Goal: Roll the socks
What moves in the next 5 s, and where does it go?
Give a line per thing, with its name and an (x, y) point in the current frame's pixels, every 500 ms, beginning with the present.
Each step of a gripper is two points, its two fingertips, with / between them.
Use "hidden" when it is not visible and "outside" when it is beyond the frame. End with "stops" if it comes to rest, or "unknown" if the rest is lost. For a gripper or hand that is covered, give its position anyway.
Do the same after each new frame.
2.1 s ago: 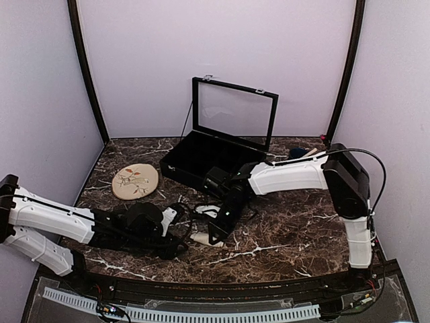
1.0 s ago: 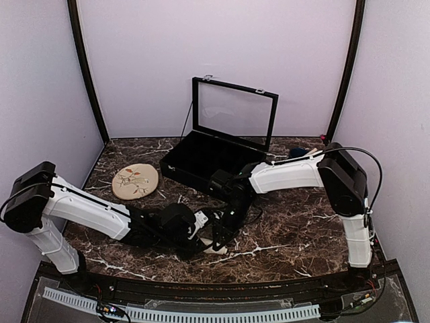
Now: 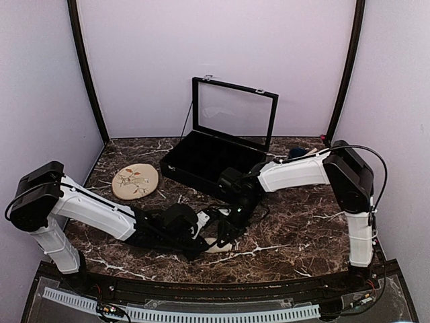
cream rolled sock: (217, 246) (216, 246) (215, 246) (213, 247) (213, 248) (213, 249) (212, 249) (211, 249) (211, 248) (213, 240) (220, 216)
robot's left gripper: (207, 248)/(207, 249) (206, 249)/(207, 250) (204, 248)/(205, 249) (201, 249)/(202, 249) (202, 250)/(203, 251) (204, 251)/(204, 251) (204, 251)/(204, 251) (203, 250)/(204, 251) (194, 245)/(201, 249) (184, 239)/(194, 242) (158, 231)/(170, 232)
robot's right gripper: (219, 246)/(223, 244) (221, 235)/(225, 233) (232, 228)/(237, 224) (225, 236)/(231, 227) (219, 248)/(226, 235) (213, 253)/(219, 239) (213, 257)/(218, 244) (214, 253)/(215, 250) (214, 253)/(215, 250) (218, 247)/(220, 245) (219, 214)/(221, 211)

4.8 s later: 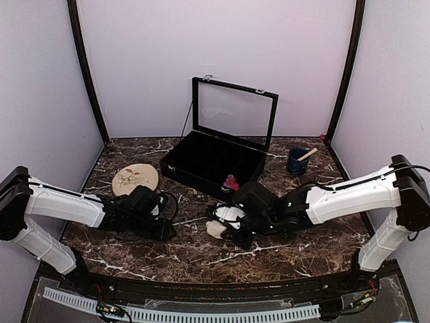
cream rolled sock: (217, 229) (225, 189) (233, 149) (241, 160) (242, 167) (242, 171) stops
robot's left gripper: (164, 232)/(176, 234) (155, 228)/(167, 229) (159, 221)/(172, 221) (160, 219)/(173, 219) (162, 219)/(174, 219) (163, 219)/(175, 219) (164, 220)/(176, 221) (165, 220)/(177, 221) (165, 220)/(177, 220) (158, 199)/(177, 200) (120, 172)/(147, 170)
robot's right gripper: (223, 235)/(224, 232) (216, 162)/(218, 160) (235, 154)/(237, 153) (244, 163)/(246, 162) (246, 172)/(248, 171) (242, 176)/(244, 175) (243, 178)/(245, 177) (238, 177)/(246, 173) (243, 168)/(252, 165) (249, 151)/(260, 147) (288, 154)/(302, 153)

